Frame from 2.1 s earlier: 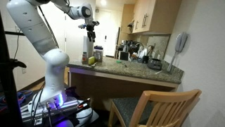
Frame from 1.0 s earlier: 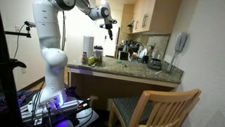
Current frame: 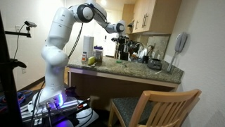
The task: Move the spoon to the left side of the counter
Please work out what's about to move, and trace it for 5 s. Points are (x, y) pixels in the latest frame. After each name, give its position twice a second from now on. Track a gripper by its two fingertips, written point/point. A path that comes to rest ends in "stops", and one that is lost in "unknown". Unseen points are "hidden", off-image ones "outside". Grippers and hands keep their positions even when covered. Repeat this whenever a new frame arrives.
small metal spoon: (124, 65) (124, 65) (124, 65) (124, 65) (124, 65) (124, 65) (124, 65) (126, 63) (125, 58) (122, 55) (118, 52)
gripper: (121, 54)/(123, 53) (120, 55)/(123, 54) (119, 58)/(124, 57) (121, 60)/(127, 59) (122, 64)/(128, 63) (123, 65)/(128, 64) (124, 65)/(125, 64) (125, 65)/(125, 65) (128, 57)/(128, 57) (125, 52)/(125, 52) (118, 53)/(118, 53)

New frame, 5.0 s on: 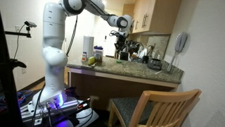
small metal spoon: (118, 52) (114, 53) (103, 57) (98, 60) (99, 63) (100, 65) stops
gripper: (118, 53)/(118, 53) (115, 55)/(116, 55) (102, 55)/(102, 55) (100, 63)/(100, 63) (105, 66)/(106, 66) (101, 64)/(102, 64) (99, 64)/(101, 64) (99, 65)/(105, 66) (98, 62)/(105, 64) (97, 61)/(104, 63) (100, 63)/(107, 64)

